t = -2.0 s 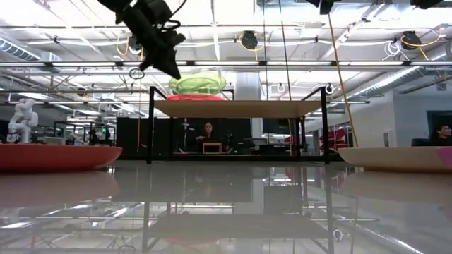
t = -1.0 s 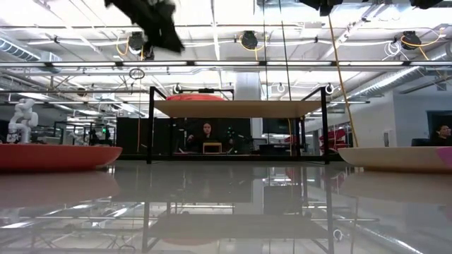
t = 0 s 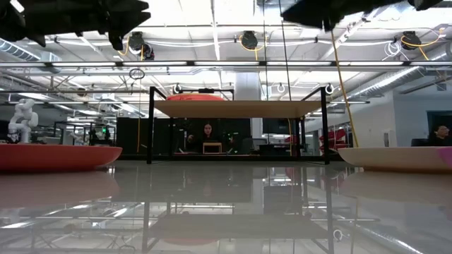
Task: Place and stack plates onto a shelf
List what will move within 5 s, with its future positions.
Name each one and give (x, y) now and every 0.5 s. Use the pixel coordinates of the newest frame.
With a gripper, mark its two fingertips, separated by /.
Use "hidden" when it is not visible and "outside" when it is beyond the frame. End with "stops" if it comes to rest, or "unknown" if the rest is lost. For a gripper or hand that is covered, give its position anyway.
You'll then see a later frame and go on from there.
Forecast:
beige plate: (404, 159) (404, 159) (404, 159) (396, 151) (354, 110) (313, 70) (277, 48) (268, 84) (270, 93) stops
robot's left gripper: (151, 14)/(149, 5) (152, 21)/(150, 12) (152, 27)/(151, 19) (153, 28)/(151, 19) (152, 28)/(151, 19) (153, 28)/(151, 19) (153, 28)/(151, 20) (153, 28)/(151, 20) (153, 28)/(151, 20) (152, 27)/(150, 19) (157, 31)/(156, 24)
robot's right gripper: (282, 16)/(283, 20) (277, 15)/(279, 19) (346, 83)/(341, 87) (401, 155)/(397, 155) (399, 155)/(398, 155) (317, 52)/(317, 52) (272, 39)/(272, 39) (262, 82)/(262, 82) (261, 87)/(262, 86) (251, 30)/(253, 33) (265, 12)/(265, 16)

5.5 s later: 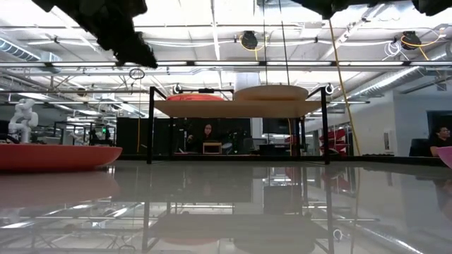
red plate: (49, 157) (50, 157) (56, 156) (64, 157) (83, 149) (130, 129) (189, 100) (248, 71) (268, 81) (270, 88) (270, 91)
robot's left gripper: (156, 67)/(154, 62) (111, 118)/(106, 115) (90, 153)/(84, 152) (105, 126)/(100, 122) (83, 172)/(76, 176) (113, 115)/(112, 115) (214, 20)/(214, 20) (246, 65)/(246, 66) (255, 77)/(254, 79) (245, 49)/(245, 56) outside
robot's right gripper: outside outside outside outside outside/(284, 2) outside/(284, 2) outside outside outside outside outside

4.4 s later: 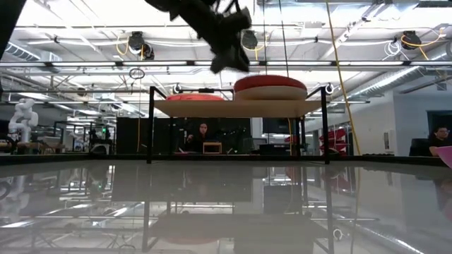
pink plate: (447, 157) (447, 157) (447, 157) (447, 157) (447, 157) (447, 157) (448, 156) hidden hidden (434, 155) (343, 34)
robot's left gripper: (249, 64)/(249, 71) outside outside (154, 1)/outside (154, 1)/outside (154, 2)/outside (154, 6)/outside (153, 12)/(148, 2) stops
robot's right gripper: outside outside outside outside (304, 18)/(301, 27) (370, 77)/(364, 90) (423, 133)/(412, 142) (444, 140)/(430, 151) outside outside (306, 63)/(306, 63)

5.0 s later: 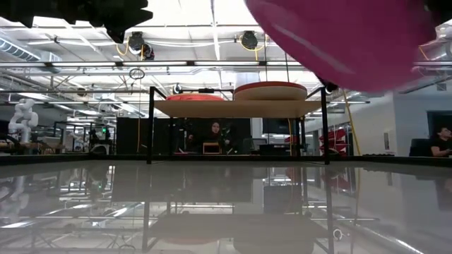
pink plate: (343, 34) (256, 53) (261, 67) (266, 81) (268, 89) stops
robot's left gripper: (153, 15)/(147, 4) (153, 15)/(147, 4) (153, 16)/(147, 4) (153, 16)/(147, 4) (153, 17)/(148, 6) (125, 84)/(117, 78) (8, 151)/outside outside outside outside outside
robot's right gripper: (306, 63)/(306, 63) (288, 59)/(288, 59) (295, 70)/(296, 70) (293, 68)/(299, 72) (275, 29)/(279, 40) (273, 16)/(274, 26) (271, 24)/(272, 33) (271, 24)/(272, 34) (271, 30)/(272, 40) (271, 37)/(272, 46) (271, 37)/(272, 46)

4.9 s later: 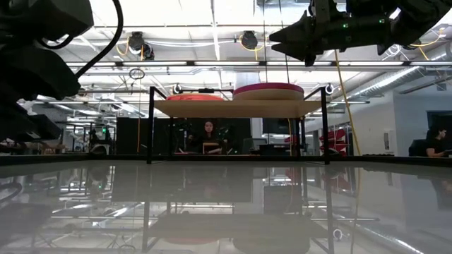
purple plate: hidden hidden hidden (2, 152) hidden hidden (13, 158) (114, 42) (237, 25) (267, 56) (248, 82)
robot's left gripper: outside outside outside (14, 150)/outside outside outside (4, 166)/(2, 165) (159, 57)/(159, 56) (226, 21)/(226, 21) (252, 49)/(252, 49) (249, 51)/(252, 50)
robot's right gripper: (271, 37)/(272, 46) (271, 37)/(272, 46) (271, 37)/(272, 46) (276, 45)/(276, 53) (285, 39)/(285, 49) (285, 38)/(285, 48) (285, 38)/(285, 48) (286, 35)/(285, 45) (290, 17)/(289, 28) (291, 14)/(290, 24) (291, 12)/(291, 22)

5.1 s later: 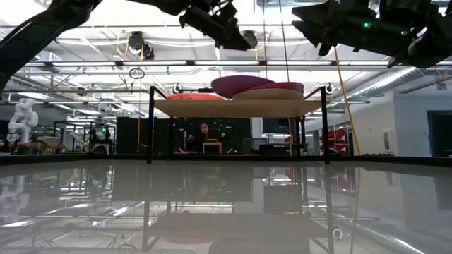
purple plate: (244, 87) (244, 87) (244, 87) (254, 88) (264, 89) (268, 89) stops
robot's left gripper: (247, 48)/(250, 46) (209, 64)/(211, 63) (205, 95)/(206, 95) (225, 86)/(226, 86) (217, 42)/(219, 40) (166, 3)/(166, 2) (133, 16)/(133, 15) (123, 21)/(123, 20) (129, 60)/(129, 59) (129, 65)/(129, 64) (129, 68)/(129, 67)
robot's right gripper: (291, 12)/(291, 22) (292, 11)/(291, 22) (292, 11)/(291, 22) (292, 11)/(291, 22) (298, 8)/(295, 19) outside/(325, 4) (323, 2)/(319, 14) (338, 18)/(334, 27) (331, 58)/(330, 63) (332, 66)/(331, 71) (332, 80)/(332, 81)

